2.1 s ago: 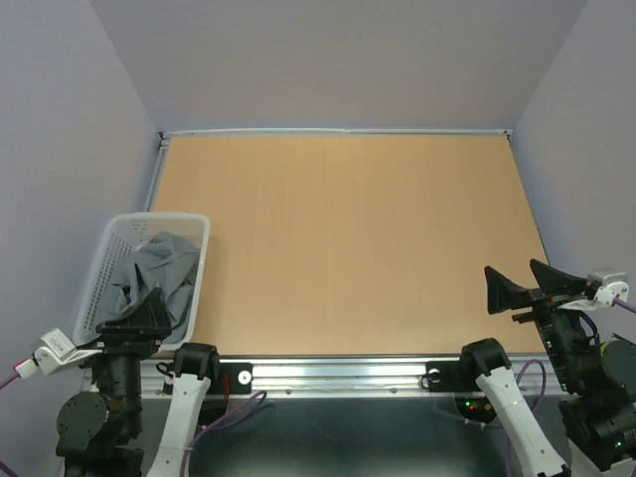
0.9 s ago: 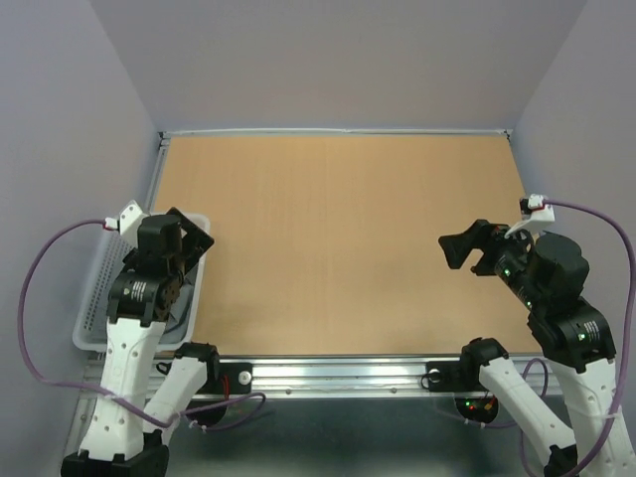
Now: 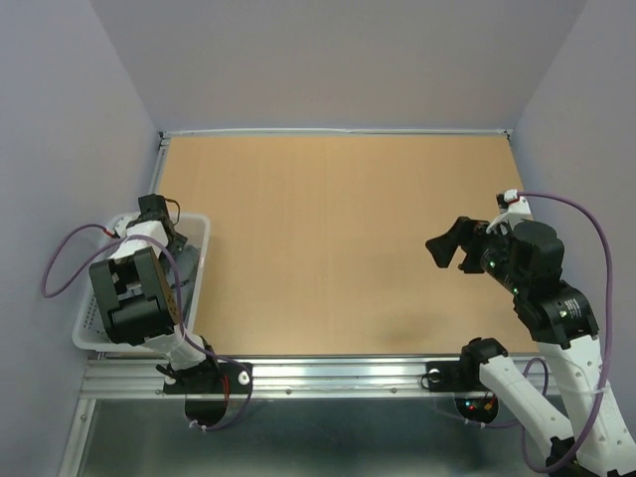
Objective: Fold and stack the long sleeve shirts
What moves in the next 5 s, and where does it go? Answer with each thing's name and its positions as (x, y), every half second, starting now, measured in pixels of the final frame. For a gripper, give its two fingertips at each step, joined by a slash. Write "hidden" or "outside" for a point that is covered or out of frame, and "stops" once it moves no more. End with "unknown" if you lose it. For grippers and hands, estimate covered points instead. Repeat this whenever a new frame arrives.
gray long sleeve shirt: (151, 285) (153, 263) (171, 164) (343, 127) (402, 99) (365, 195) (353, 227) (353, 227) (355, 226) stops
robot's left gripper: (159, 282)/(175, 256) (158, 256)/(158, 256) (167, 124)/(167, 123) (364, 77)/(366, 77) (383, 42)/(385, 42) (267, 203)/(303, 194) (280, 238)/(314, 234) (307, 223)/(339, 228) (321, 231)/(351, 243) (300, 218)/(331, 220) (286, 221)/(315, 217)
robot's right gripper: (426, 240)/(458, 242) (426, 240)/(458, 241) (421, 245)/(452, 243) (436, 239)/(468, 237) (447, 240)/(480, 238) (442, 244)/(476, 241) (396, 242)/(423, 247) (388, 241)/(410, 248) (388, 239)/(407, 245) (406, 220)/(425, 227) (342, 237)/(358, 233)

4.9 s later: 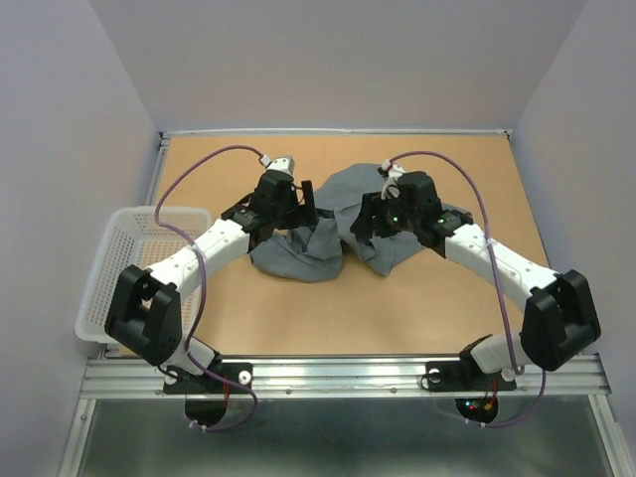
gray long sleeve shirt: (358, 225) (358, 225) (358, 225) (358, 224) (359, 207) (346, 146) (304, 135) (332, 188) (344, 211) (348, 221) (348, 221)
robot's left gripper: (286, 217)/(316, 214) (285, 232)/(314, 229) (256, 241)/(285, 229) (249, 256)/(273, 244) (260, 243)/(260, 243) (171, 64)/(171, 64) outside (227, 59)/(227, 59) (225, 97)/(256, 88) (257, 194)/(289, 188) (278, 240)/(304, 235)
robot's right gripper: (353, 226)/(370, 223) (345, 237)/(348, 236) (350, 231)/(350, 231) (352, 228)/(352, 228) (362, 219)/(363, 219) (411, 84)/(412, 83) (422, 46)/(423, 46) (410, 86)/(411, 86) (401, 126)/(432, 128) (426, 178)/(457, 189) (411, 229)/(431, 243)

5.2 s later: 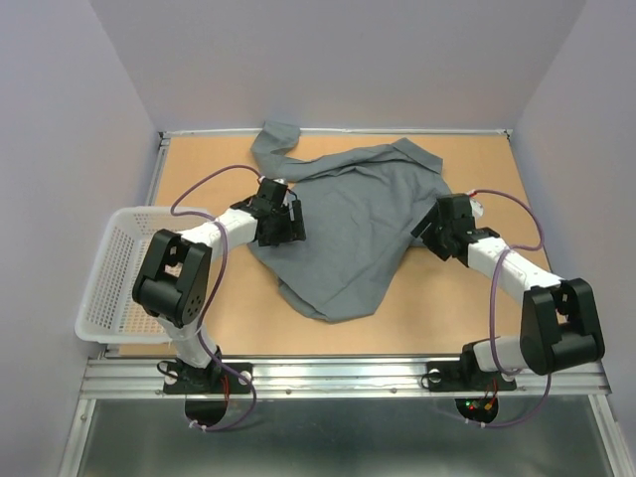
gray long sleeve shirt: (348, 221) (348, 220) (348, 218) (350, 215) (350, 235) (350, 235) (348, 234) (337, 231) (331, 230) stops
robot's left gripper: (279, 242)/(304, 238) (277, 243)/(301, 239) (274, 241)/(298, 236) (257, 233)/(281, 228) (245, 234)/(275, 231) (295, 240)/(325, 248) (286, 244)/(315, 247) (265, 242)/(294, 241) stops
robot's right gripper: (416, 232)/(432, 246) (425, 234)/(439, 252) (426, 235)/(426, 235) (491, 158)/(491, 158) (468, 175)/(501, 188) (418, 249)/(441, 259) (476, 238)/(498, 259) (465, 240)/(479, 258) (438, 225)/(452, 239) (448, 240)/(448, 240) (519, 196)/(519, 196)

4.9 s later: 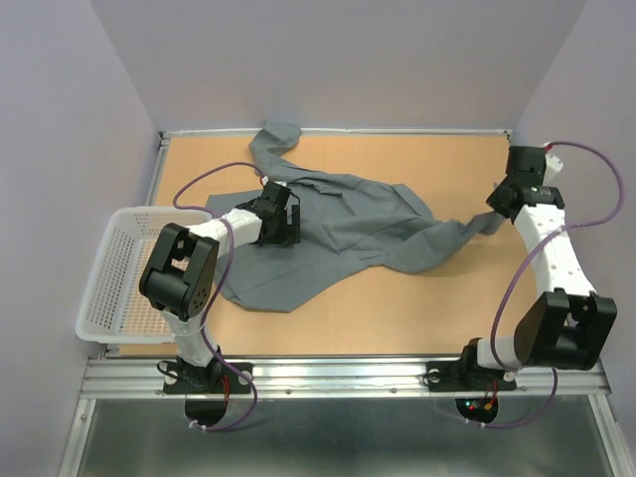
gray long sleeve shirt: (332, 227) (338, 231) (344, 236) (347, 238) (357, 242) (386, 253) stops
robot's left gripper: (265, 242)/(294, 241) (265, 242)/(295, 241) (295, 226)/(325, 234) (318, 247)/(344, 261) (334, 271)/(354, 290) (345, 260)/(363, 283) (279, 176)/(306, 167) (268, 158)/(289, 143) (270, 160)/(286, 147) (278, 157)/(278, 157) (268, 121)/(272, 118)
robot's right gripper: (504, 206)/(504, 206) (534, 185)/(558, 202) (439, 197)/(466, 207) (389, 205)/(403, 207) (398, 204)/(411, 207) (445, 206)/(468, 216) (383, 227)/(412, 228) (358, 252)/(385, 245) (358, 258)/(385, 249) (361, 261)/(387, 253) (363, 254)/(390, 245)

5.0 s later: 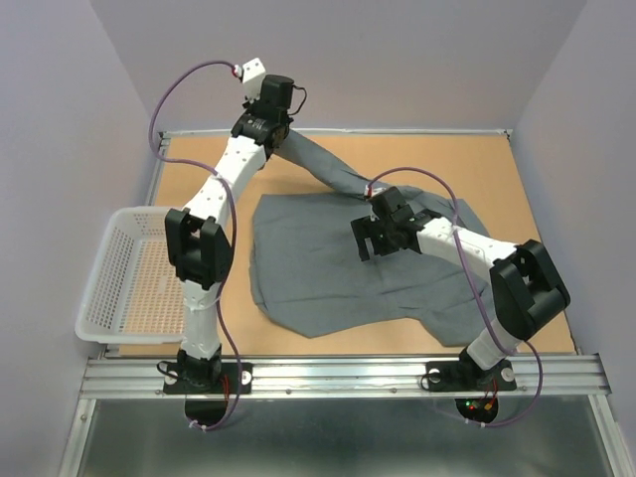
gray long sleeve shirt: (385, 252) (385, 260) (385, 260) (385, 260) (383, 258) (383, 255) (383, 253) (385, 252) (385, 244) (386, 232) (386, 231)
robot's left gripper: (268, 121)/(272, 118) (240, 136)/(266, 126) (239, 172)/(269, 164) (289, 234)/(317, 237) (291, 253)/(318, 258) (290, 252)/(317, 257) (287, 254)/(314, 259) (277, 238)/(306, 238) (276, 228)/(304, 226) (271, 193)/(298, 188) (246, 240)/(274, 231)
robot's right gripper: (363, 254)/(390, 245) (368, 250)/(395, 242) (372, 188)/(397, 181) (356, 199)/(373, 187) (348, 193)/(363, 184) (370, 182)/(370, 182) (401, 155)/(425, 155) (418, 197)/(446, 204) (416, 251)/(443, 260) (411, 225)/(438, 233) (454, 227)/(481, 243)

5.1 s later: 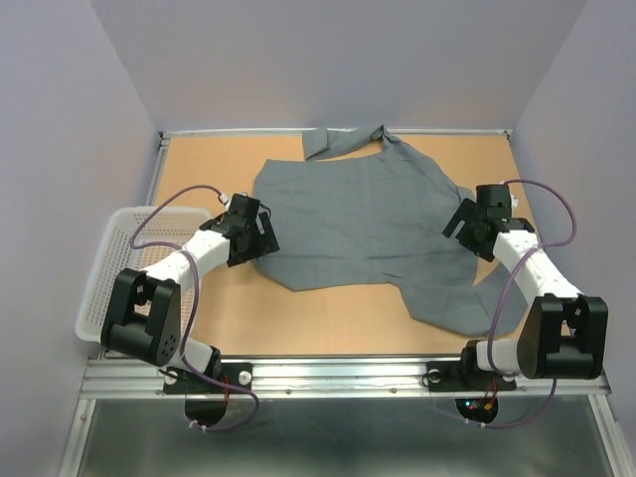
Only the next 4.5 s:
robot's left gripper: (245, 259)/(273, 249) (263, 264)/(281, 256) (281, 226)/(300, 217) (247, 277)/(272, 265) (251, 294)/(274, 283) (258, 288)/(276, 281) (272, 278)/(272, 278) (270, 278)/(270, 278) (264, 278)/(264, 278) (262, 257)/(262, 257)
robot's right gripper: (450, 236)/(477, 252) (442, 242)/(467, 258) (443, 241)/(469, 256) (451, 246)/(478, 261) (464, 261)/(487, 279) (457, 263)/(480, 282) (457, 266)/(479, 285) (458, 274)/(475, 289) (465, 281)/(465, 281) (477, 255)/(477, 255)

